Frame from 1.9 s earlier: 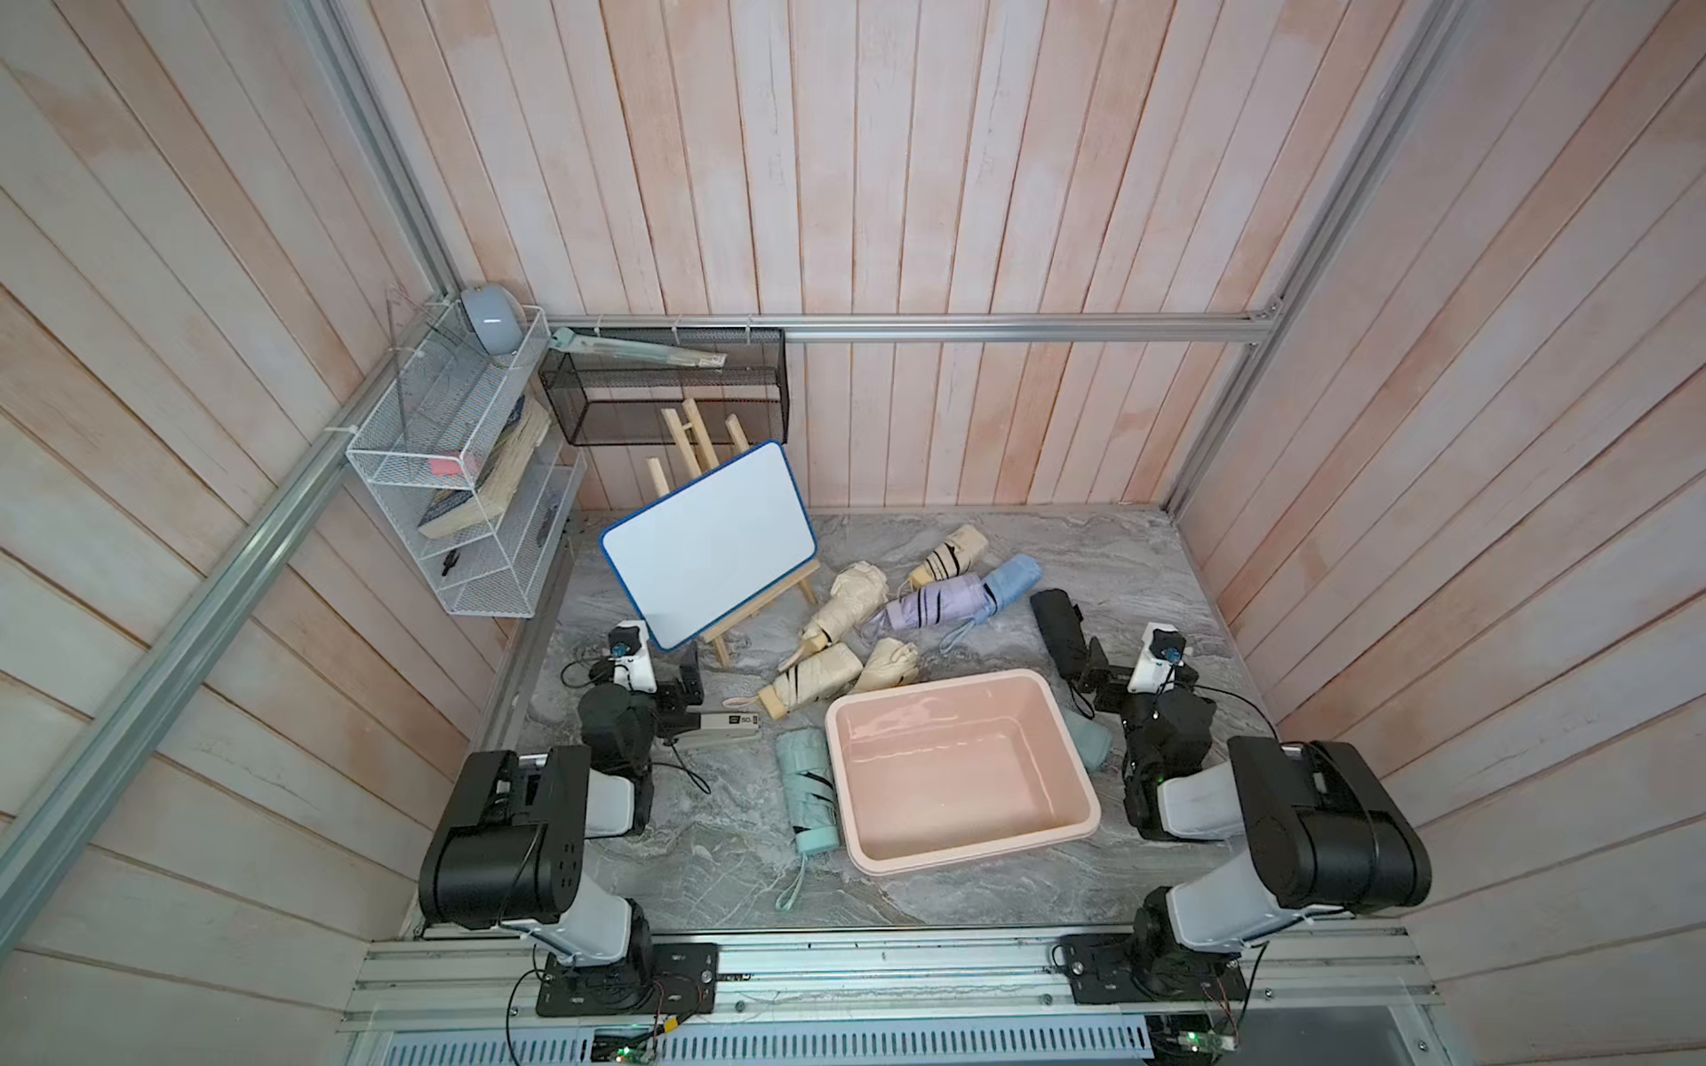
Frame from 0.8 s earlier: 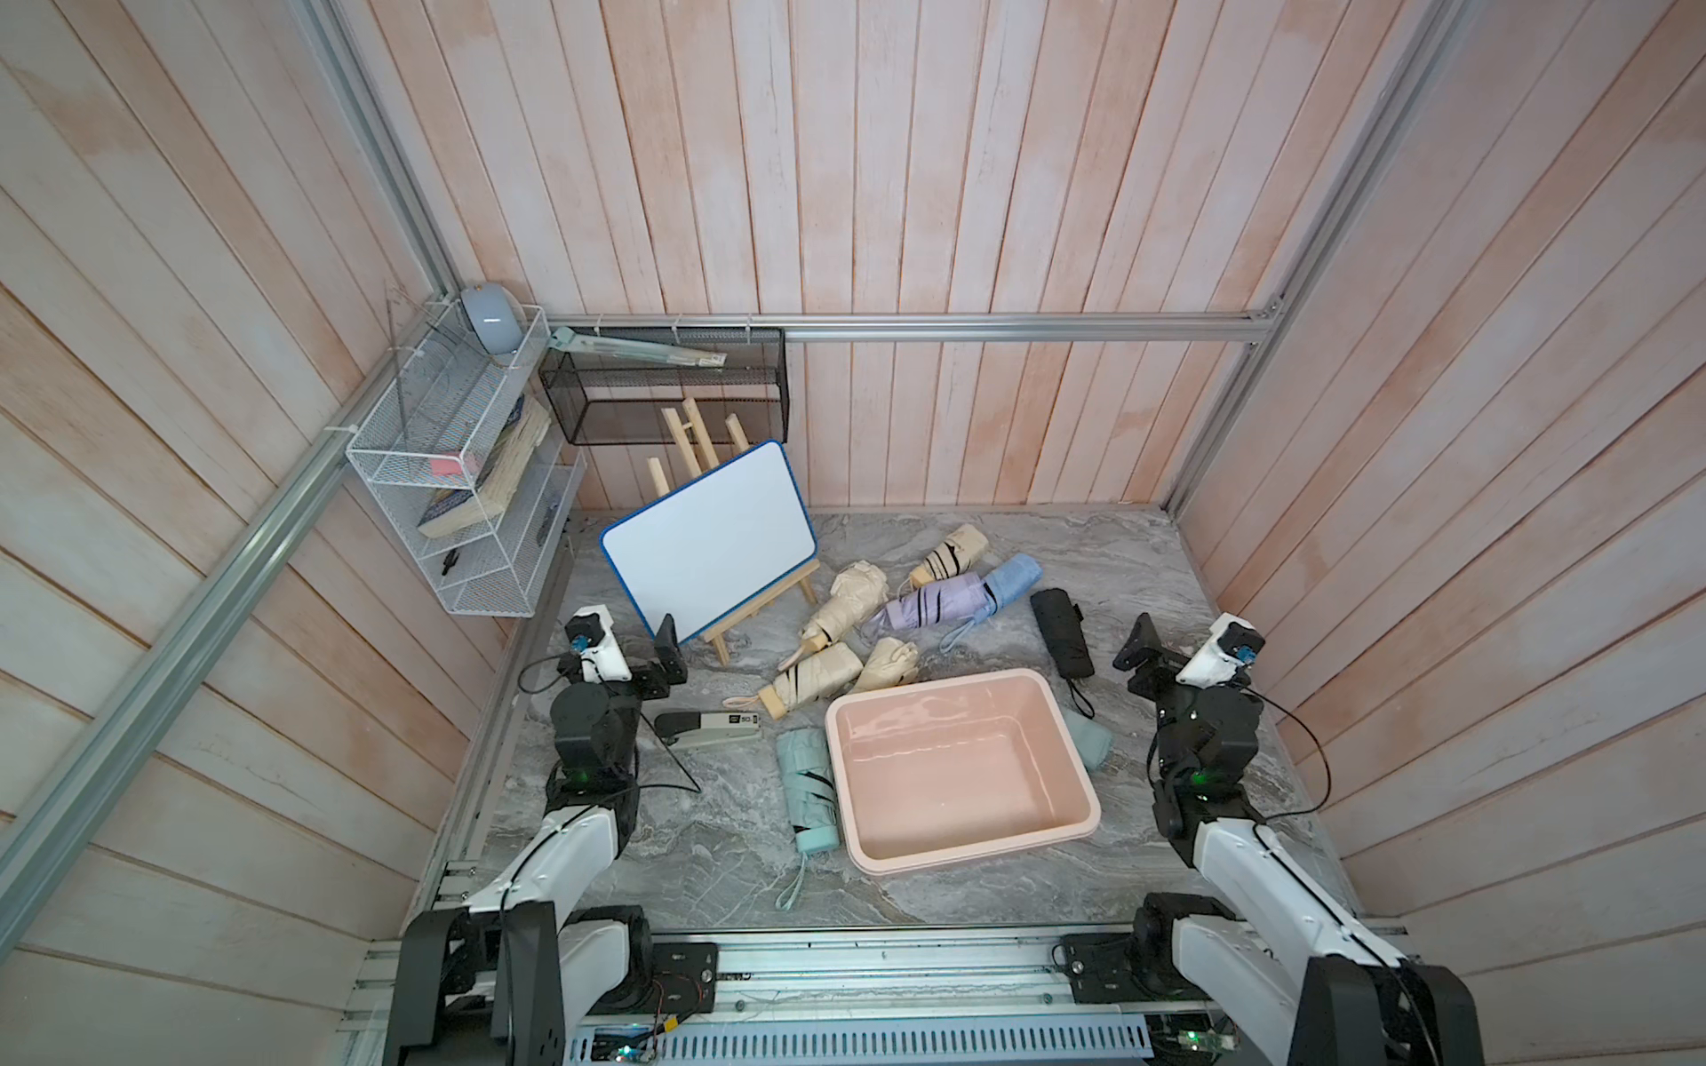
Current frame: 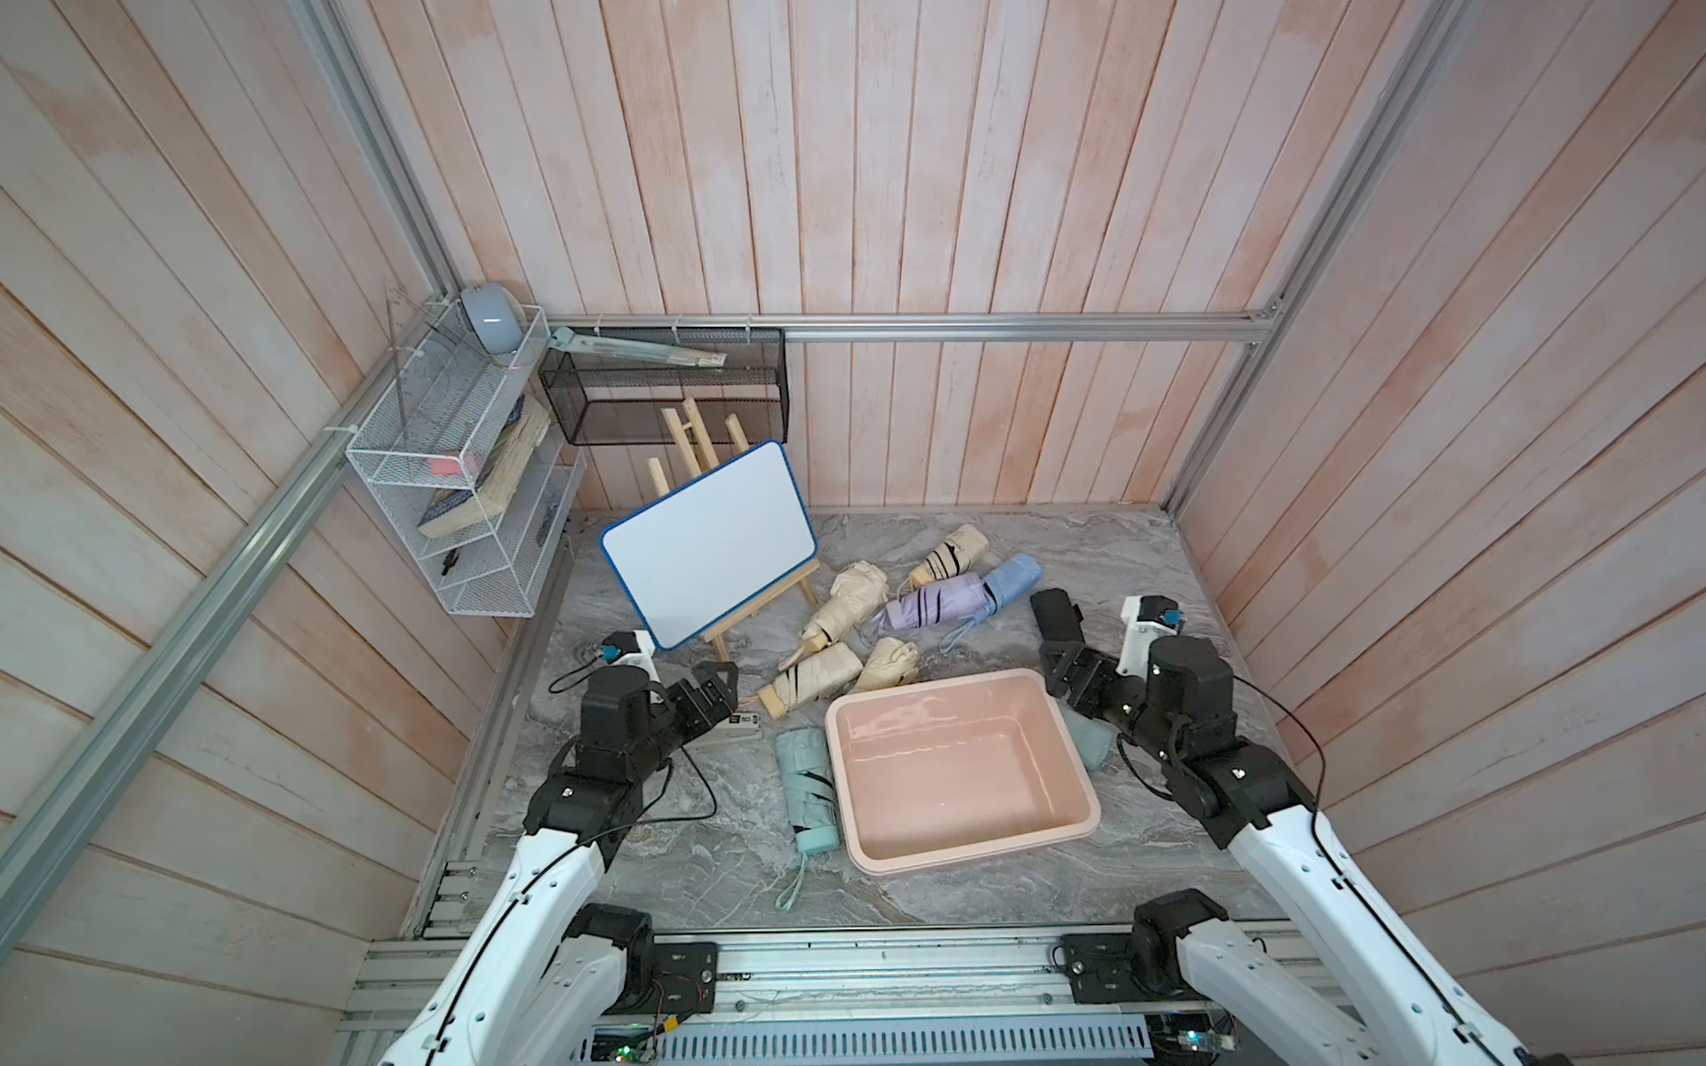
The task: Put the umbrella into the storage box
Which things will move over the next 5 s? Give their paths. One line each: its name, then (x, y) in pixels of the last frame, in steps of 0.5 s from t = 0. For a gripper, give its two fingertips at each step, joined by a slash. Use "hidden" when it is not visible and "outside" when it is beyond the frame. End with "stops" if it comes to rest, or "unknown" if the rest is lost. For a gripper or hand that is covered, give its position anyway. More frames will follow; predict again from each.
mint green folded umbrella with wrist strap: (808, 792) (808, 792) (808, 792) (808, 792) (808, 792) (795, 790) (777, 762) (776, 737) (784, 725) (793, 714) (796, 709)
robot's left gripper: (682, 697)/(732, 666) (737, 761)/(788, 724) (765, 768)/(820, 737) (776, 763)/(830, 741) (783, 755)/(822, 746) (772, 750)/(804, 742) (730, 730)/(756, 707) (716, 710)/(730, 677) (732, 704)/(738, 670) stops
robot's right gripper: (1048, 645)/(1094, 664) (981, 671)/(1028, 687) (995, 678)/(1040, 698) (1000, 679)/(1045, 700) (1001, 678)/(1046, 700) (1005, 675)/(1049, 697) (960, 650)/(1003, 660) (826, 735)/(872, 712) (800, 744)/(841, 720) (790, 734)/(817, 719) (798, 715)/(810, 709)

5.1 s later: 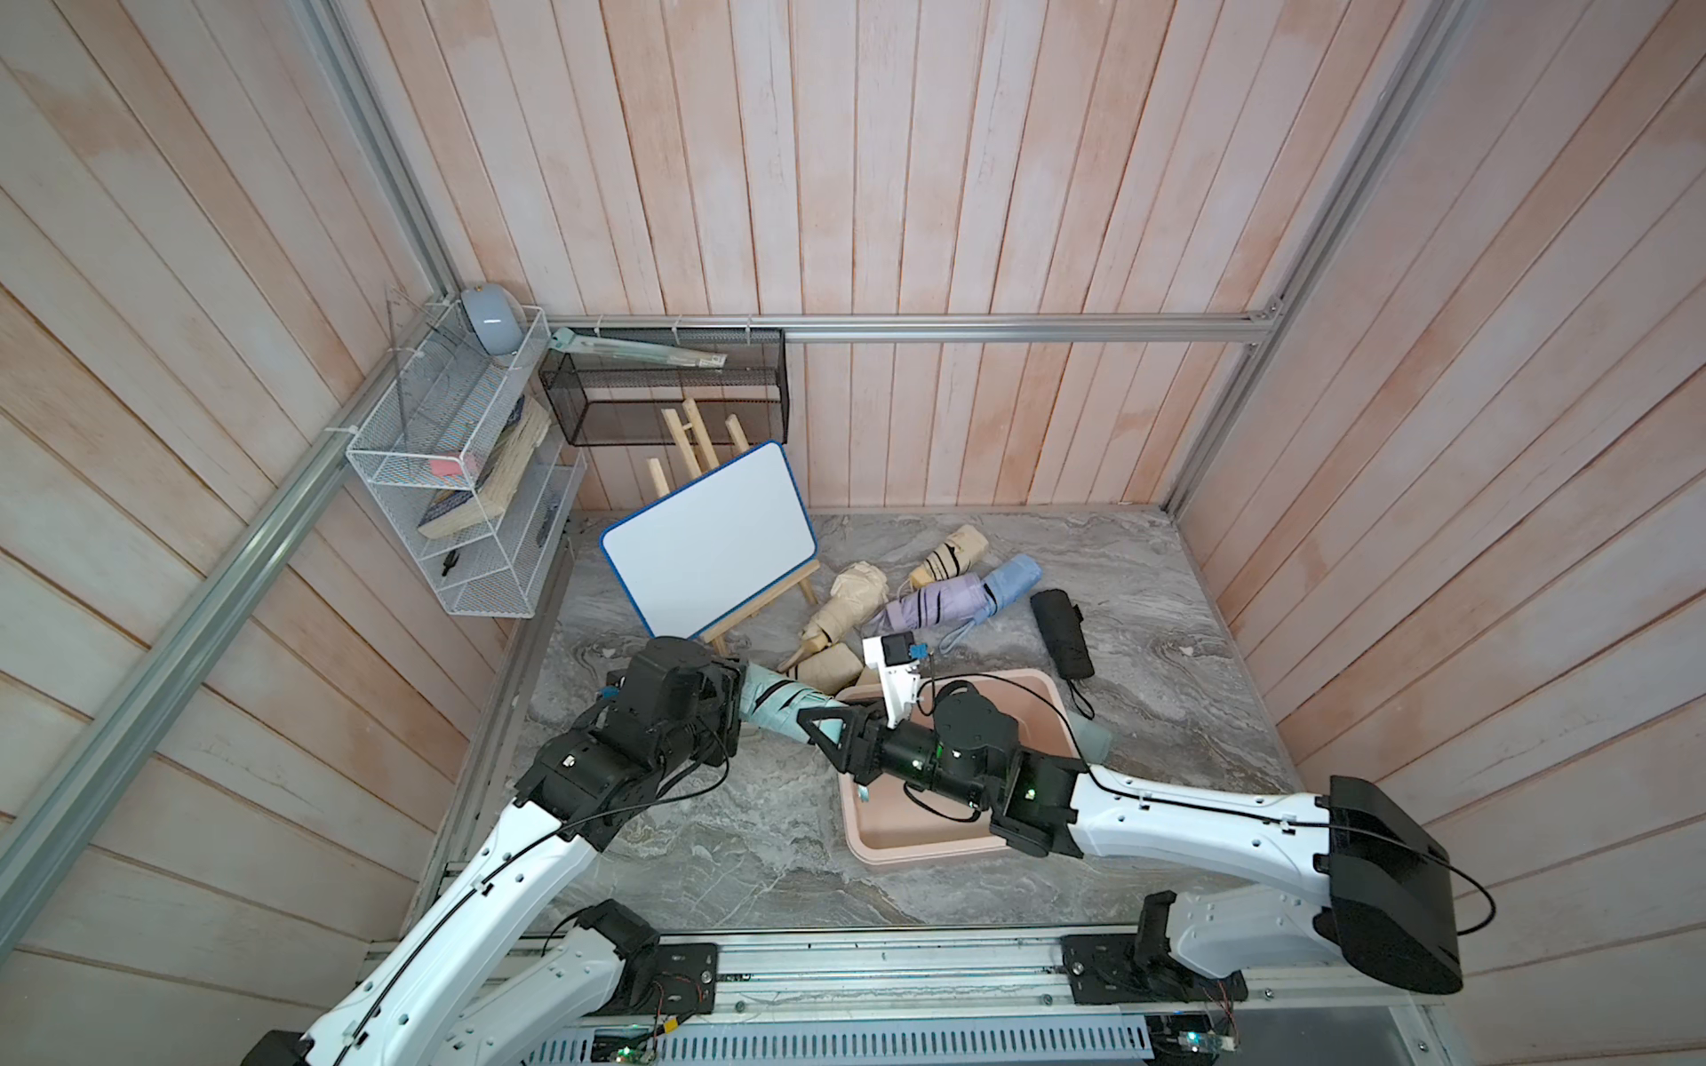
mint green folded umbrella with wrist strap: (797, 709) (805, 698) (835, 692) (856, 696) (858, 706) (855, 696) (853, 685) (857, 683) (889, 712) (907, 742) (902, 769)
robot's left gripper: (739, 706)/(744, 661) (697, 692)/(729, 631) (728, 613)/(799, 652) (814, 651)/(849, 739) (820, 659)/(841, 737) (830, 681)/(840, 726) (821, 693)/(834, 731) (841, 690)/(867, 715) (914, 729)/(949, 729) (904, 778)/(938, 768) (886, 797)/(919, 790)
robot's right gripper: (798, 714)/(811, 709) (821, 702)/(833, 699) (883, 679)/(894, 677) (874, 694)/(884, 691) (873, 703)/(882, 699) (866, 699)/(875, 697) (910, 654)/(930, 657) (1028, 637)/(1076, 651) (1051, 677)/(1103, 693) (1052, 698)/(1096, 720) (1055, 702)/(1098, 725)

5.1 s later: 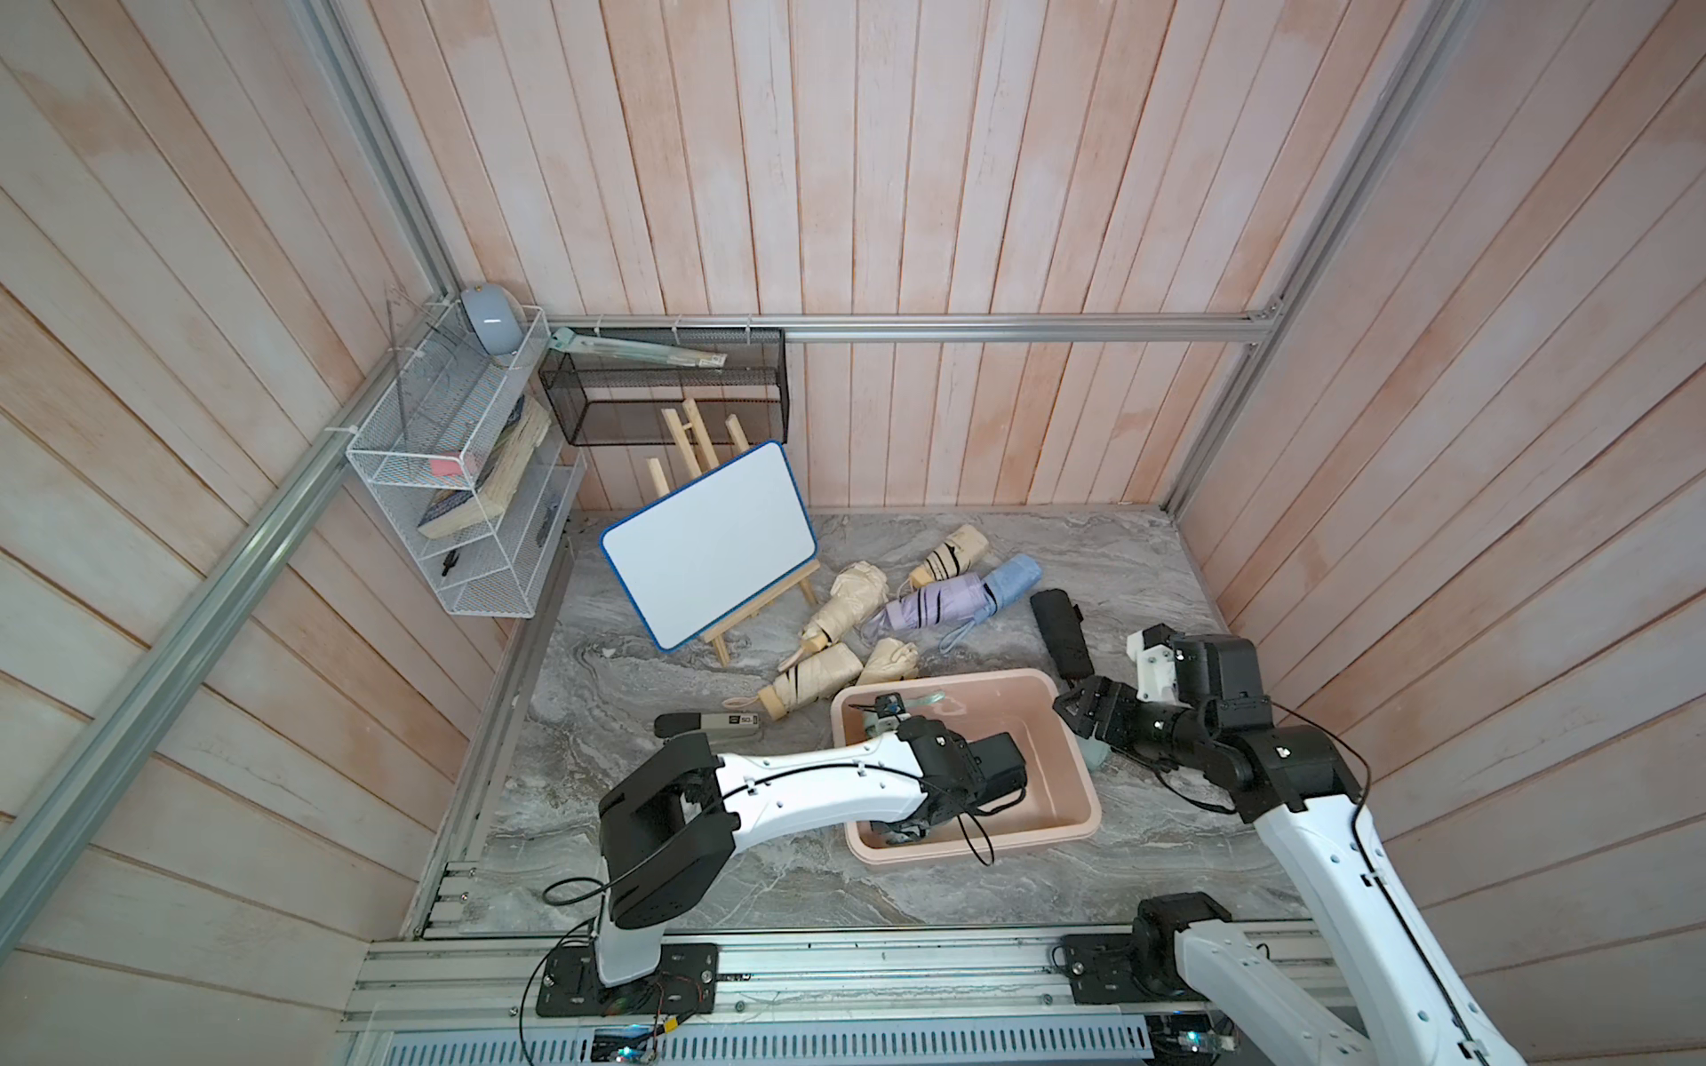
mint green folded umbrella with wrist strap: (901, 773) (901, 784) (901, 786) (874, 792) (848, 792) (848, 792) (840, 799) (818, 813) stops
pink plastic storage box: (965, 765) (965, 765) (965, 765) (946, 768) (914, 770) (914, 770) (904, 776) (882, 789) stops
robot's left gripper: (881, 798)/(914, 791) (867, 804)/(912, 792) (866, 768)/(927, 748) (815, 747)/(886, 728) (769, 755)/(827, 736) (785, 749)/(815, 744) (780, 759)/(793, 756) (758, 778)/(769, 775) stops
robot's right gripper: (1056, 703)/(1099, 726) (1058, 707)/(1101, 731) (1048, 713)/(1089, 736) (1019, 739)/(1050, 755) (991, 710)/(1034, 724) (1052, 647)/(1107, 639) (1064, 685)/(1112, 658) (1041, 718)/(1077, 677) (1027, 736)/(1056, 693) (1027, 740)/(1051, 703) (1031, 738)/(1046, 717)

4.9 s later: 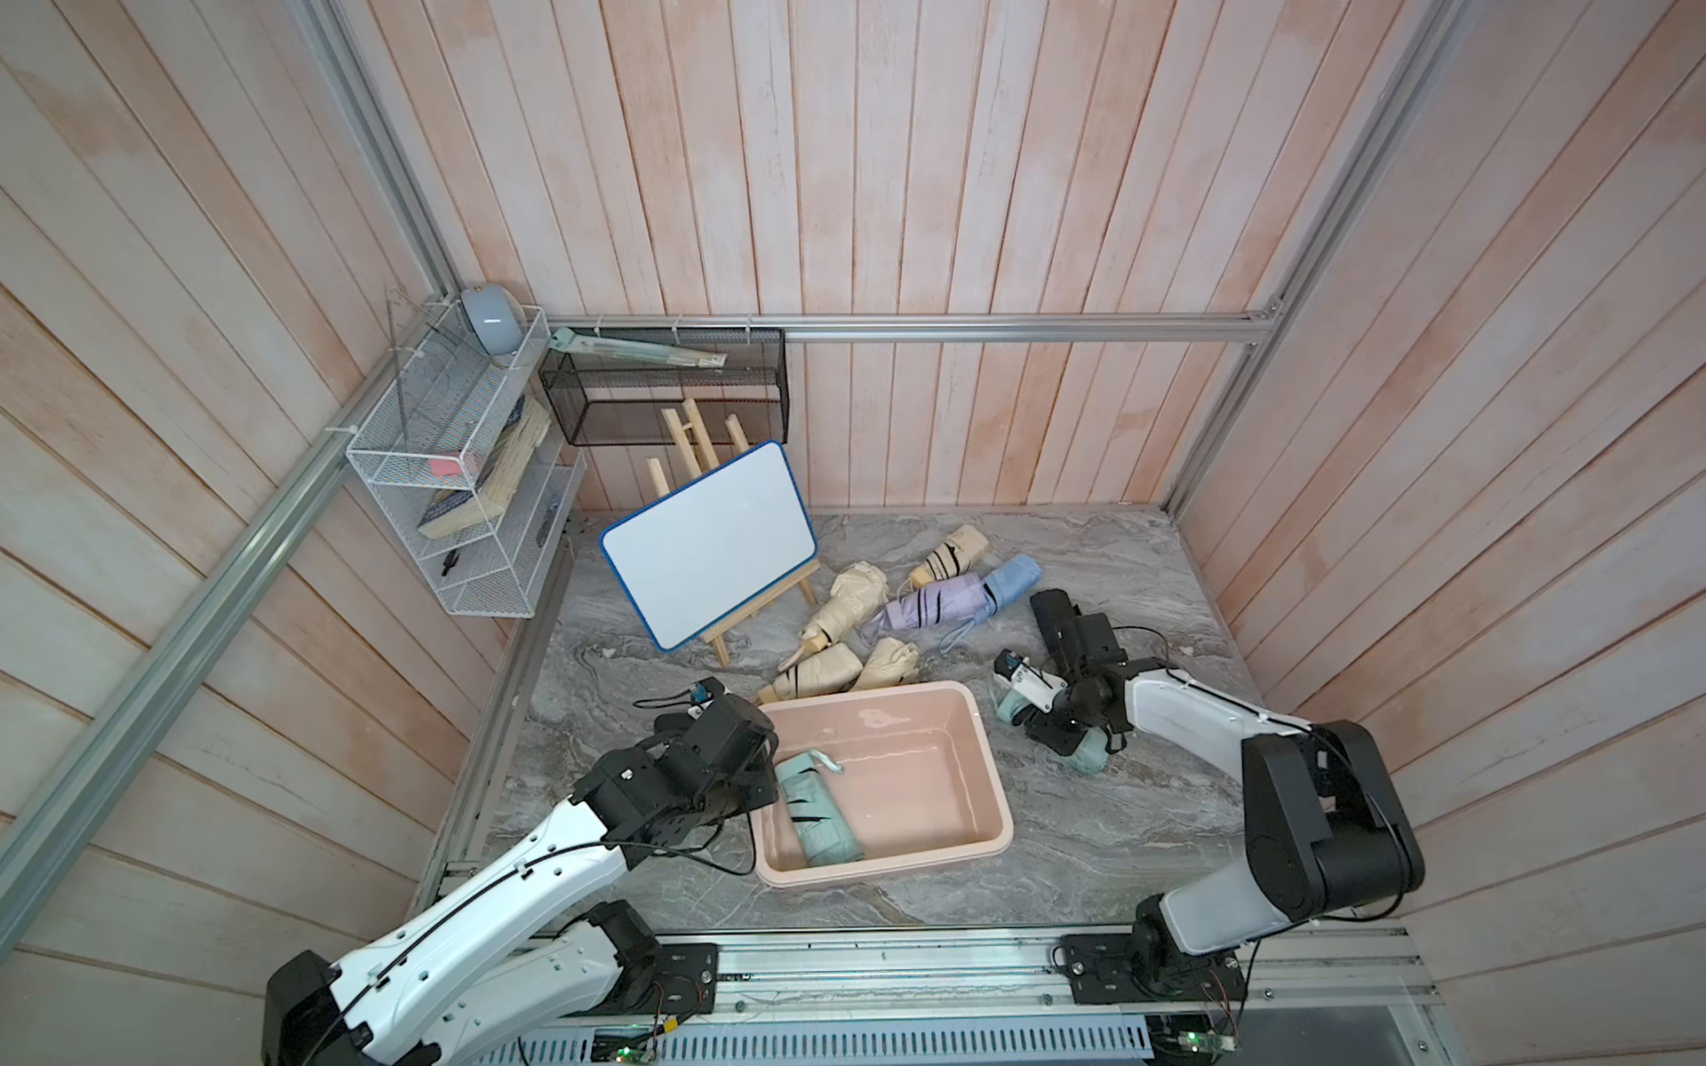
mint green folded umbrella with wrist strap: (816, 810) (818, 799) (828, 797) (842, 794) stops
mint green folded umbrella: (1053, 733) (1072, 709) (1083, 655) (1010, 693) (935, 719) (912, 746) (898, 766) (894, 774) stops
pink plastic storage box: (880, 784) (882, 770) (892, 761) (909, 757) stops
robot's left gripper: (754, 777)/(764, 774) (760, 769)/(770, 765) (767, 770)/(777, 765) (787, 767)/(797, 762) (786, 768)/(824, 745) (782, 763)/(816, 739) (785, 769)/(805, 755) (791, 768)/(808, 755) (781, 775)/(815, 752) (759, 706)/(805, 687) (776, 623)/(829, 634)
robot's right gripper: (1030, 735)/(1045, 714) (1041, 713)/(1062, 695) (1060, 637)/(1088, 629) (983, 675)/(1008, 669) (897, 706)/(922, 698) (881, 751)/(905, 739) (873, 756)/(899, 746) (866, 764)/(893, 755) (846, 753)/(903, 734) (880, 665)/(938, 654) (939, 619)/(997, 615)

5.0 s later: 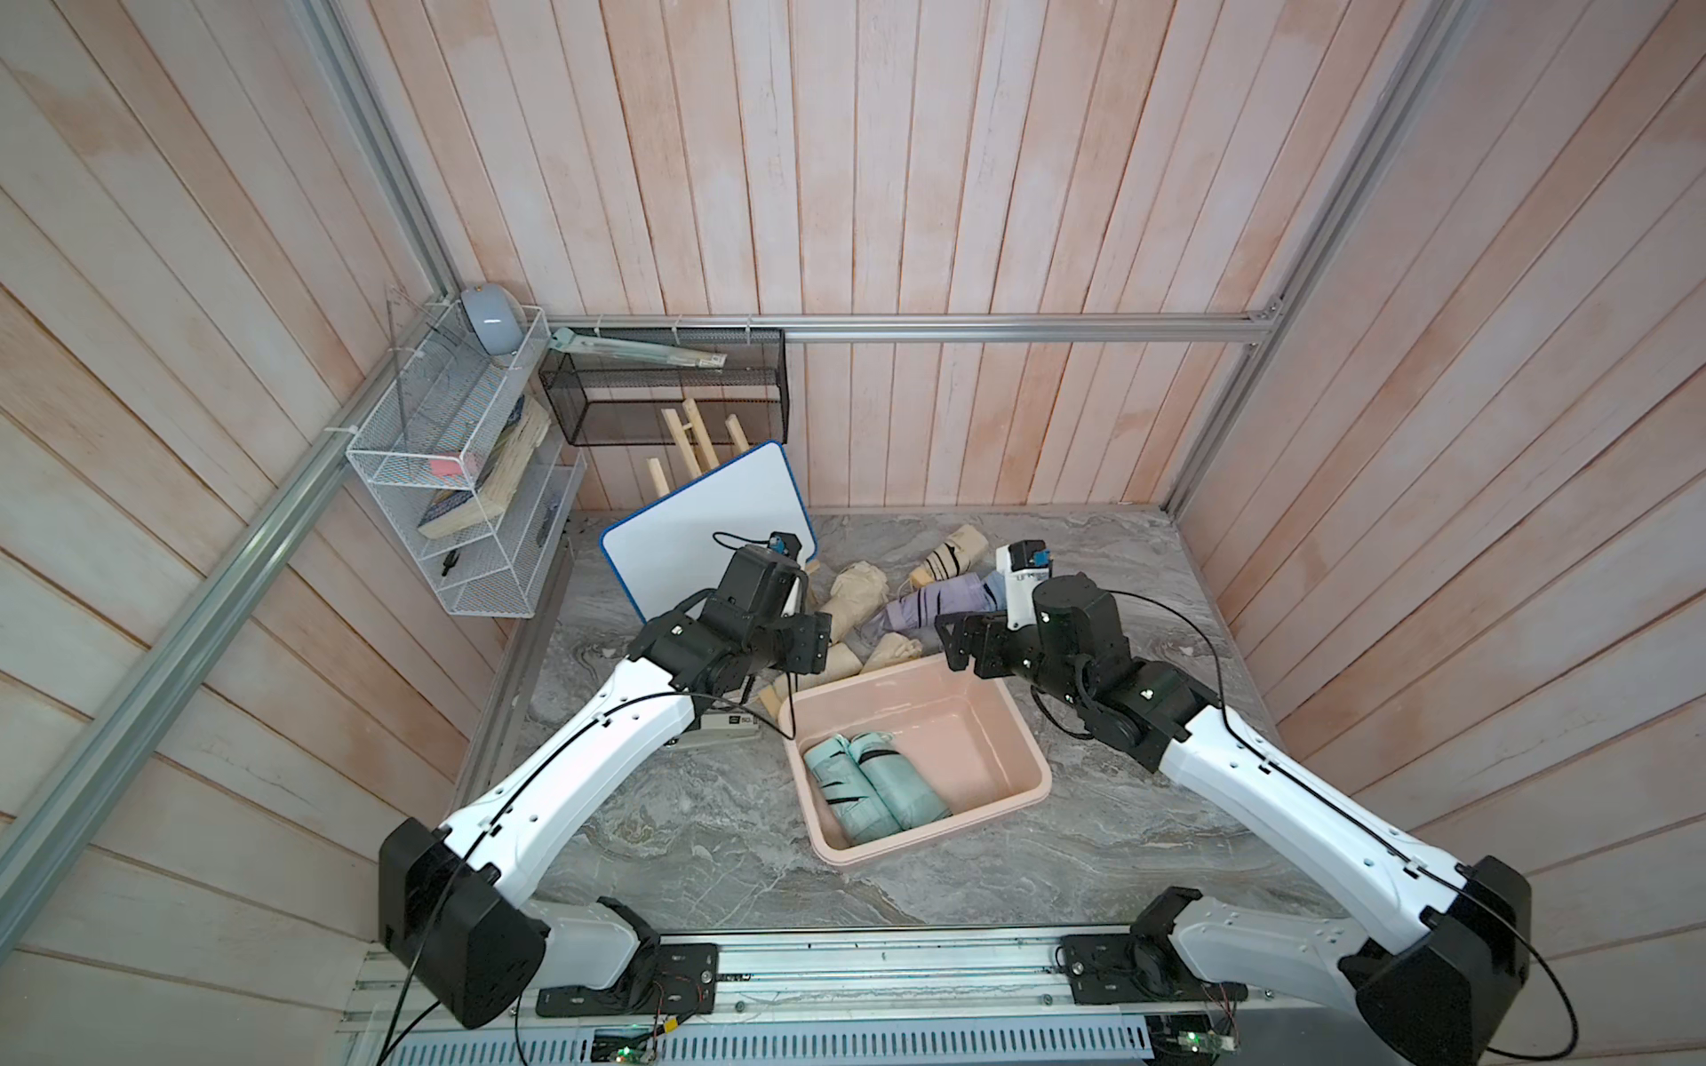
cream folded umbrella: (842, 610) (842, 610) (842, 610) (842, 610) (842, 609) (842, 602) (862, 547) (926, 574) (984, 642) (1009, 680) (1014, 720)
robot's left gripper: (774, 625)/(828, 634) (796, 606)/(842, 625) (814, 598)/(857, 619) (815, 609)/(855, 630) (819, 611)/(849, 630) (824, 606)/(844, 618) (835, 556)/(856, 570) (886, 567)/(901, 593) (960, 623)/(959, 653) (989, 642)/(980, 668) (994, 686)/(981, 711)
robot's right gripper: (936, 620)/(994, 616) (967, 605)/(1024, 605) (981, 590)/(1041, 592) (993, 589)/(1054, 592) (1002, 587)/(1064, 593) (1013, 588)/(1074, 597) (1017, 595)/(1078, 604) (1015, 546)/(1078, 555) (985, 598)/(1040, 589) (989, 672)/(1033, 653) (994, 735)/(1025, 708)

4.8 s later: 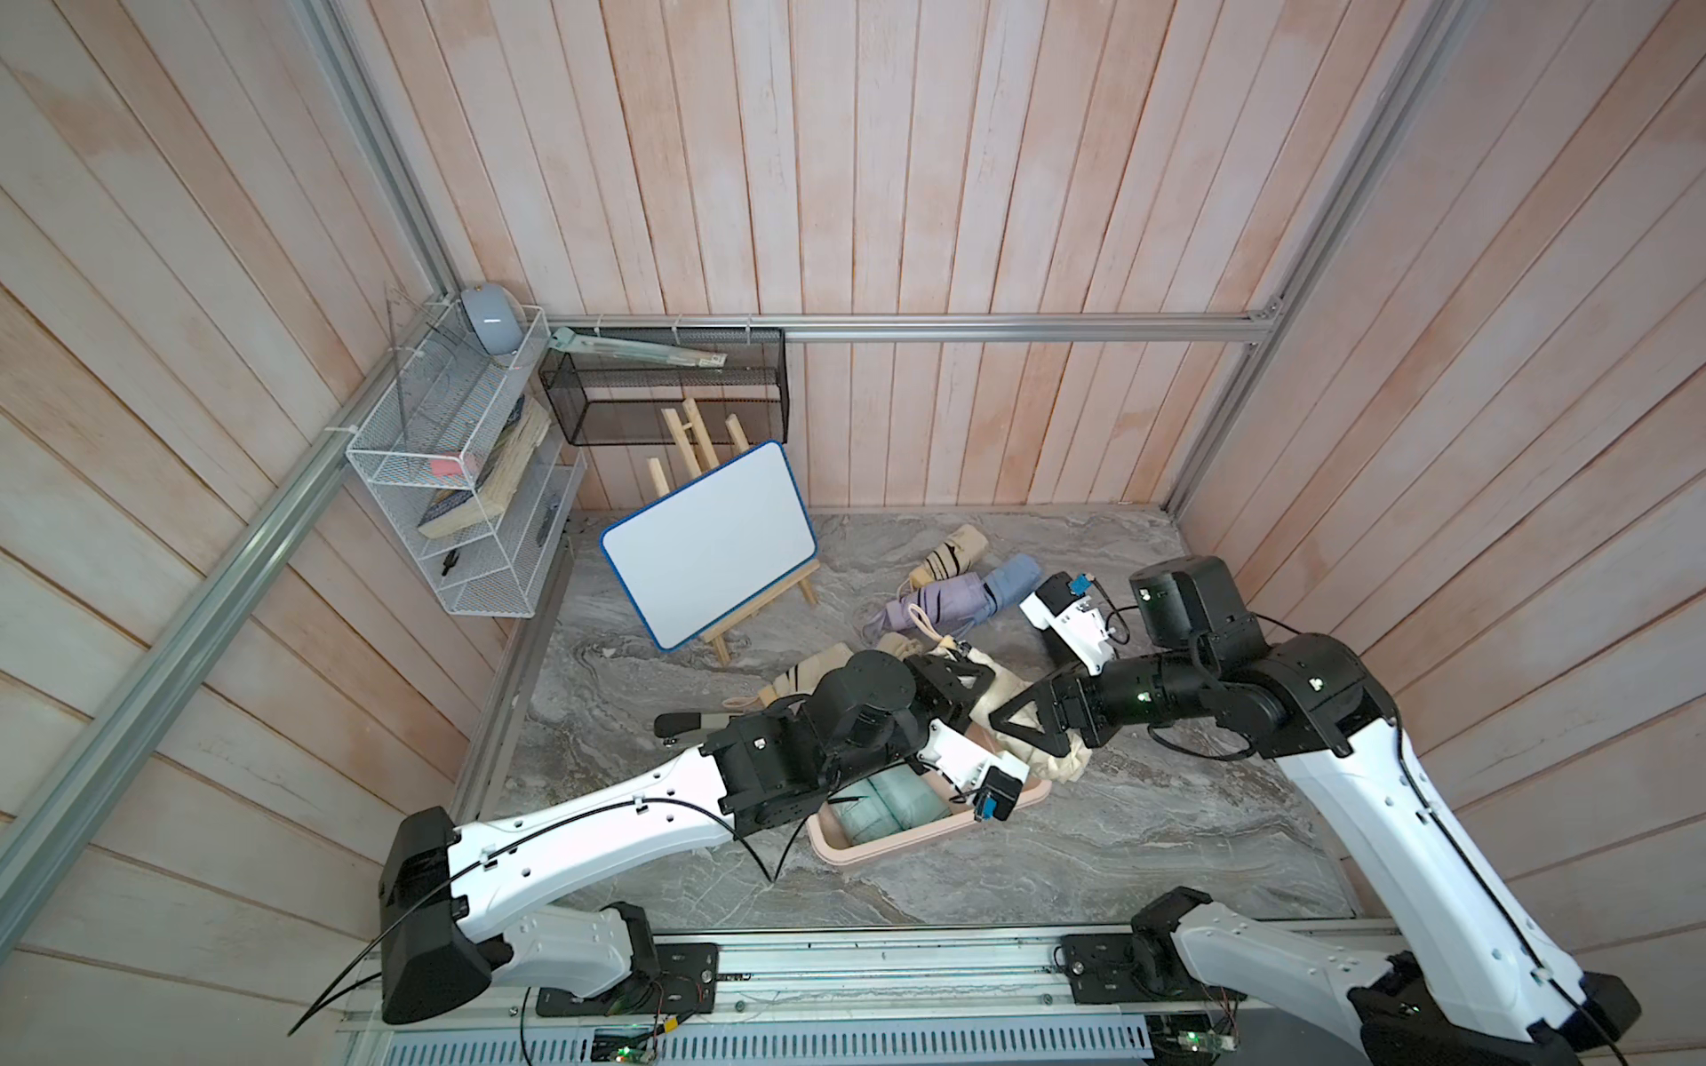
cream folded umbrella: (1016, 712) (1010, 736) (1002, 744) (962, 728) (925, 741) (927, 747) (925, 753) (930, 756) (946, 761) (952, 762) (953, 785)
robot's left gripper: (990, 671)/(979, 696) (992, 709)/(977, 733) (987, 673)/(960, 743) (872, 654)/(895, 743) (774, 684)/(851, 722) (740, 729)/(806, 711) (762, 752)/(820, 727) (776, 761)/(826, 737) (792, 766)/(821, 751) (799, 767)/(811, 761) (786, 768)/(798, 765)
robot's right gripper: (991, 720)/(1027, 696) (984, 762)/(1007, 734) (980, 752)/(997, 732) (953, 735)/(975, 724) (915, 750)/(938, 740) (913, 755)/(938, 747) (917, 761)/(942, 753) (904, 768)/(948, 754) (916, 747)/(959, 734) (928, 764)/(955, 755) (904, 713)/(952, 697)

